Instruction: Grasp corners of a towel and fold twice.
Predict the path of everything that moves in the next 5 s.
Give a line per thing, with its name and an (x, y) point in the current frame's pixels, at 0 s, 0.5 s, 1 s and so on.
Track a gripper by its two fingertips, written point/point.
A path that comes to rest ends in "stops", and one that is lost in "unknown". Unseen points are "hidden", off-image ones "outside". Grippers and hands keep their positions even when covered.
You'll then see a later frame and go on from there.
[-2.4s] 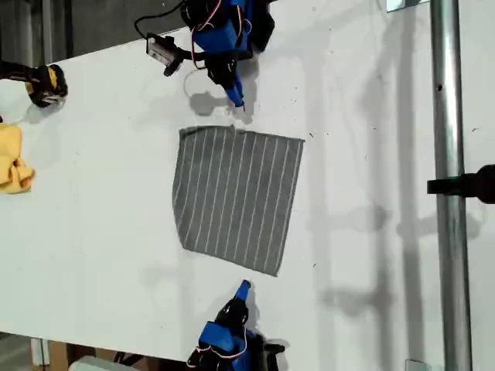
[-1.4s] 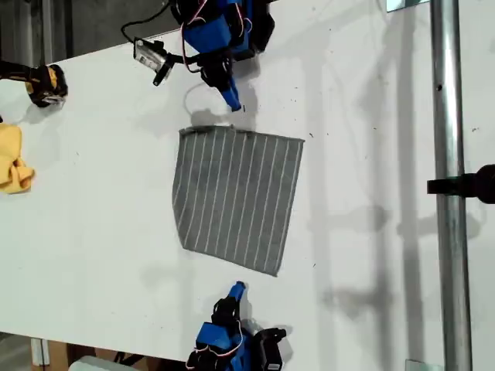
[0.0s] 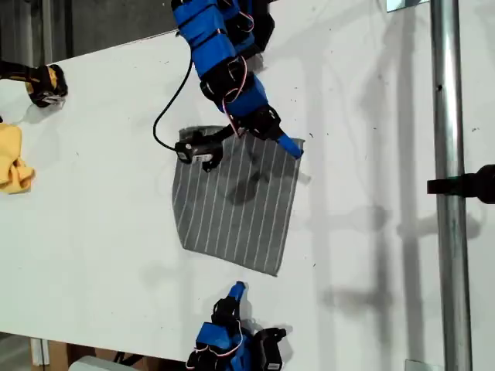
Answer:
robot's left gripper: (242, 280)/(242, 280) (242, 280)/(242, 280) (242, 280)/(242, 280) (242, 280)/(242, 280) (242, 280)/(242, 280) (236, 282)/(236, 282) (246, 265)/(246, 265) (258, 260)/(258, 260) (260, 264)/(245, 274) (260, 258)/(248, 268) (269, 263)/(260, 271)
robot's right gripper: (271, 138)/(289, 155) (279, 137)/(295, 154) (278, 140)/(293, 156) (276, 140)/(287, 153) (277, 143)/(277, 143) (277, 144)/(277, 144) (277, 145)/(277, 145) (276, 146)/(276, 146) (276, 145)/(276, 146) (273, 148)/(273, 149) (272, 147)/(272, 147)

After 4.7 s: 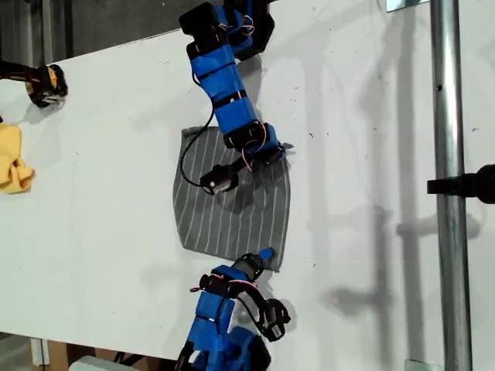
gray striped towel: (233, 197) (231, 197) (228, 196) (226, 196) (224, 196) (214, 194) (205, 190) (207, 186) (209, 188) (210, 191) (210, 192)
robot's left gripper: (262, 259)/(250, 269) (269, 262)/(267, 265) (267, 258)/(267, 259) (272, 265)/(271, 265) (237, 257)/(237, 257) (194, 249)/(194, 249) (180, 238)/(179, 239) (194, 237)/(194, 237) (207, 237)/(206, 238) (209, 243)/(208, 244) (192, 262)/(187, 278)
robot's right gripper: (273, 148)/(273, 148) (272, 147)/(272, 147) (269, 146)/(269, 146) (280, 151)/(280, 152) (246, 153)/(246, 153) (198, 140)/(198, 140) (175, 123)/(175, 123) (209, 121)/(209, 121) (227, 119)/(227, 119) (229, 118)/(230, 122) (214, 92)/(216, 118)

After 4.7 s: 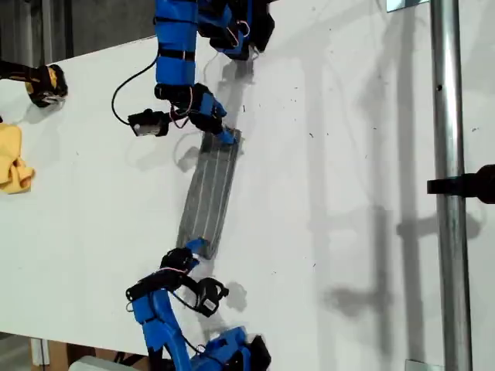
gray striped towel: (210, 192) (210, 192) (210, 192) (210, 192) (210, 192) (210, 192) (210, 192) (209, 194) (211, 188) (222, 161) (227, 159)
robot's left gripper: (201, 254)/(195, 267) (200, 271)/(196, 282) (233, 277)/(231, 281) (236, 275)/(234, 278) stops
robot's right gripper: (221, 109)/(227, 131) (220, 87)/(221, 114) (236, 82)/(230, 107) (228, 99)/(224, 126) (221, 114)/(217, 140) (210, 118)/(204, 143) (219, 115)/(215, 141) (220, 130)/(217, 151) (216, 140)/(216, 142) (225, 102)/(224, 103) (217, 121)/(217, 122)

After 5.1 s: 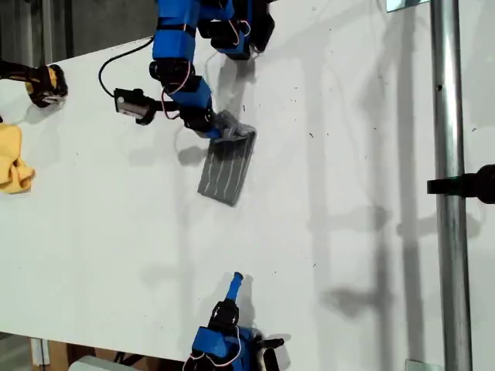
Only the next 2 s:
gray striped towel: (227, 159) (226, 167) (225, 171) stops
robot's right gripper: (214, 129)/(214, 130) (216, 166)/(216, 166) (212, 181)/(211, 196) (164, 154)/(162, 160) (223, 103)/(223, 103)

